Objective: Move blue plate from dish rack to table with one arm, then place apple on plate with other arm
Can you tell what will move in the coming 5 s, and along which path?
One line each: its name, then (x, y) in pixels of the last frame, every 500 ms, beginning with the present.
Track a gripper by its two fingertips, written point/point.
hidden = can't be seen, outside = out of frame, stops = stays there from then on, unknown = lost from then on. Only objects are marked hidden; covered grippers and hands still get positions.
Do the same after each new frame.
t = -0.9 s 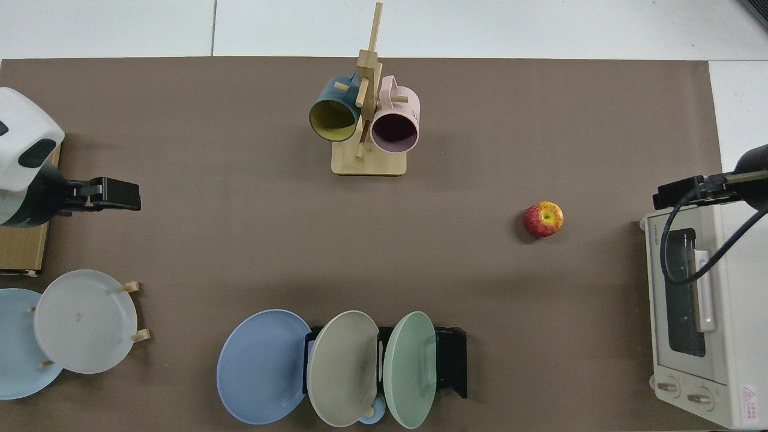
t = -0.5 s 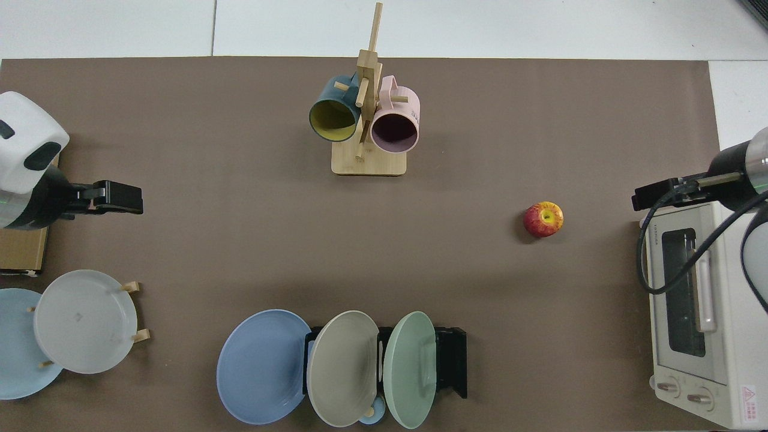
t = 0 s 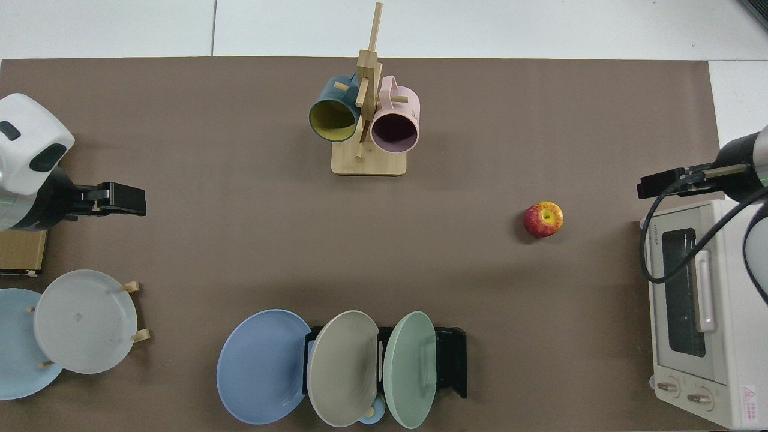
blue plate: (264, 366) (264, 366) (264, 366) (264, 366) (267, 365) (266, 357) (257, 333) (265, 239) (323, 219) (363, 232) (372, 252)
red apple: (544, 220) (544, 220) (544, 220) (544, 220) (544, 220) (544, 220) (544, 220) hidden (563, 211) (581, 204) (596, 200)
left gripper: (145, 193)/(145, 212) (170, 218)/(167, 236) (230, 290)/(230, 304) (224, 358)/(231, 365) (226, 359)/(233, 365) (227, 356)/(234, 361) (221, 342)/(228, 347) (240, 237)/(244, 246) (290, 217)/(295, 225) (332, 231)/(336, 238) (344, 251)/(348, 257)
right gripper: (641, 181)/(640, 196) (622, 173)/(621, 187) (595, 177)/(596, 193) (546, 203)/(548, 230) (542, 204)/(545, 232) (540, 204)/(542, 234) (539, 205)/(541, 234) (543, 204)/(545, 233) (558, 197)/(560, 228) (579, 187)/(582, 219) (592, 183)/(597, 216)

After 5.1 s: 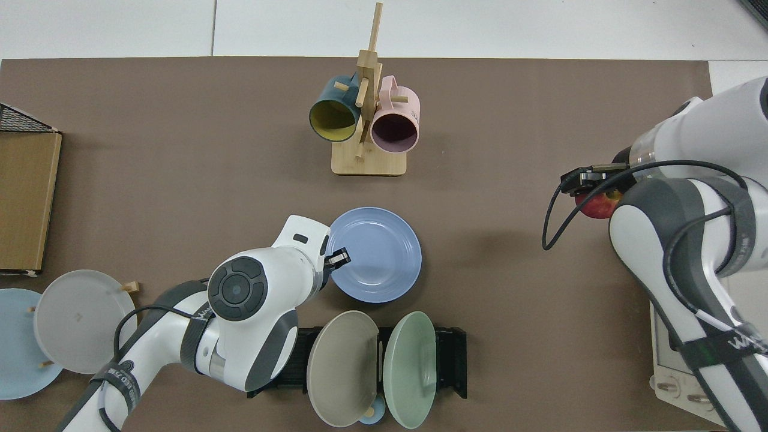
red apple: (598, 199) (597, 200) (594, 202) (570, 209) (519, 222) (489, 231) (414, 248) (371, 260) hidden (372, 262) (372, 262)
left gripper: (346, 253)/(349, 259) (342, 249)/(346, 255) (342, 241)/(345, 249) (324, 230)/(327, 243) (253, 224)/(254, 241) (199, 223)/(197, 242) (137, 220)/(136, 239) (139, 212)/(139, 230) stops
right gripper: (594, 182)/(599, 216) (593, 183)/(598, 217) (590, 185)/(595, 219) (567, 192)/(571, 226) (517, 204)/(520, 239) (486, 213)/(490, 247) (413, 232)/(414, 265) (371, 245)/(371, 275) (372, 245)/(372, 277) (381, 236)/(381, 270) (521, 183)/(523, 208)

